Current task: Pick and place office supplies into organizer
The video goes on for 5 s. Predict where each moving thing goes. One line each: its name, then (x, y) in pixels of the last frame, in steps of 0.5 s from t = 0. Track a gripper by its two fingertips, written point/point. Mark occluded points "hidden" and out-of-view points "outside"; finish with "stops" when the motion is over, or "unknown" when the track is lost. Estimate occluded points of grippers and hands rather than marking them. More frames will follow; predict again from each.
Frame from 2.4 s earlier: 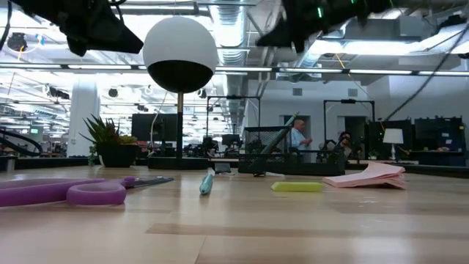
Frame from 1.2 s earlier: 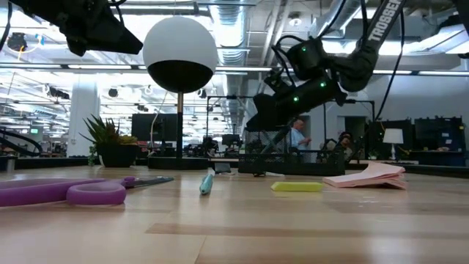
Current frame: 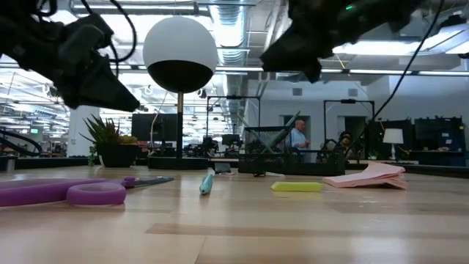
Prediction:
light blue marker: (207, 183) (207, 183) (207, 183) (221, 184) (262, 184) (300, 180) (300, 180) (300, 180) (298, 177) (270, 177) (273, 177)
yellow sticky note pad: (297, 187) (297, 187) (297, 187) (297, 187) (297, 187) (311, 186) stops
robot's left gripper: (137, 108)/(140, 105) (168, 134)/(169, 130) (200, 141)/(202, 141) (196, 153)/(199, 155) (193, 158)/(195, 160) (198, 153)/(201, 153) (223, 119)/(227, 114) (224, 121)/(227, 117) (223, 122)/(227, 118) (220, 128)/(224, 124) (231, 134)/(238, 129)
robot's right gripper: (261, 60)/(262, 67) (259, 105)/(258, 113) (232, 136)/(232, 146) (177, 173)/(178, 173) (242, 185)/(242, 185) (316, 170)/(316, 170) (289, 173)/(289, 173) (299, 162)/(299, 162) (284, 179)/(284, 179) (240, 161)/(240, 161) (267, 35)/(267, 35)

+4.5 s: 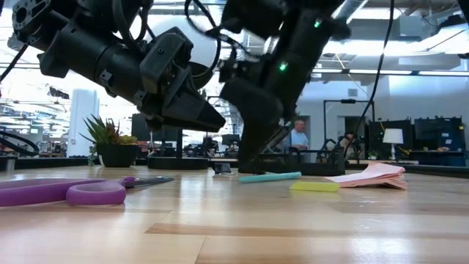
light blue marker: (270, 177) (273, 177) (274, 177) (277, 177) (278, 177) (279, 177) (279, 169) (263, 135) (247, 102) (248, 97) (256, 111)
robot's left gripper: (220, 128)/(224, 124) (231, 134)/(238, 129) (241, 168)/(257, 171) (244, 169)/(262, 171) (255, 169)/(273, 169) (255, 194)/(271, 199) (264, 203)/(266, 204) (267, 177)/(268, 177) (244, 96)/(244, 96) (246, 94)/(246, 94) (255, 110)/(255, 110)
robot's right gripper: (240, 161)/(240, 161) (267, 35)/(267, 35) outside outside outside outside outside (344, 17)/(344, 17) (353, 16)/(353, 16) (363, 120)/(363, 120) (366, 176)/(366, 176)

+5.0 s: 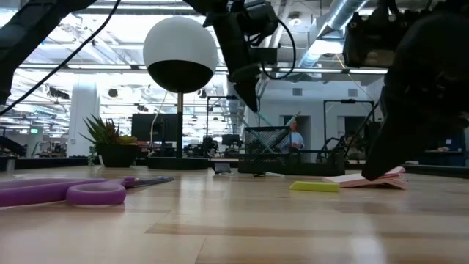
light blue marker: (256, 111) (266, 138) (267, 144) stops
robot's left gripper: (255, 110)/(255, 110) (259, 105)/(260, 107) (276, 78)/(279, 78) (277, 35)/(280, 30) outside (121, 5)/(125, 3) (126, 32)/(130, 17) outside outside stops
robot's right gripper: (366, 176)/(366, 176) (367, 175)/(367, 175) (426, 131)/(426, 131) outside outside (432, 201)/(432, 201) (388, 1)/(388, 1) outside outside outside outside/(468, 124)

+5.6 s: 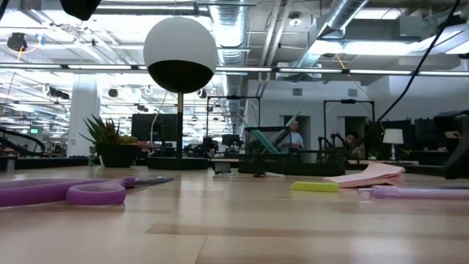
translucent purple pen: (427, 192) (431, 194) (436, 196) (439, 197) (441, 200) (455, 208) (456, 209) (456, 206) (455, 206) (453, 205) (451, 205)
robot's right gripper: outside/(450, 176) outside/(445, 204) outside outside outside/(442, 221) outside outside/(463, 232) outside outside outside outside

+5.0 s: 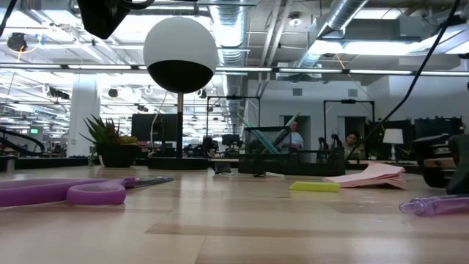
translucent purple pen: (451, 205) (440, 203) (424, 200) (411, 197) (399, 183) (387, 173) (380, 181) (372, 180) (315, 126) (252, 62) (255, 80)
robot's left gripper: outside outside outside (276, 84)/(285, 71) (370, 144)/(392, 140) (358, 135)/(394, 130) (392, 221)/(441, 227) (398, 229)/(404, 230) (304, 141)/(307, 141) (244, 68)/(245, 68) (248, 81)/(248, 81)
robot's right gripper: outside outside (441, 222)/(432, 219) (415, 199)/(409, 197) (401, 172)/(395, 172) (401, 161)/(395, 161) (395, 158)/(392, 158) (397, 158)/(391, 157) outside outside (406, 114)/(397, 117)

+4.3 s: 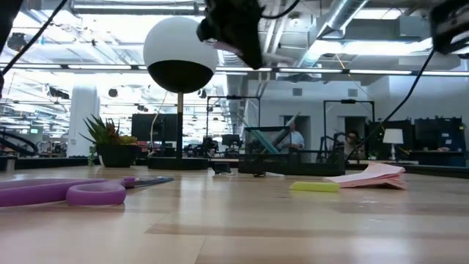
translucent purple pen: (251, 54) (254, 72) (257, 90) (261, 106) (267, 111) (267, 113) (268, 117) (269, 126) (270, 135) stops
robot's left gripper: (258, 70)/(259, 70) (252, 75)/(253, 76) (257, 86)/(256, 87) (255, 102)/(254, 103) (264, 104)/(263, 105) (264, 109)/(262, 110) (266, 109)/(261, 113) (269, 93)/(260, 103) (234, 119)/(233, 128) (203, 112)/(200, 118) (174, 11)/(181, 8)
robot's right gripper: outside (421, 80)/(411, 85) (380, 125)/(374, 128) (406, 121)/(397, 126) (447, 125)/(434, 130) (448, 125)/(435, 130) (448, 125)/(435, 130) (435, 125)/(423, 129) (397, 30)/(387, 36) (404, 81)/(397, 83) (415, 13)/(409, 14)

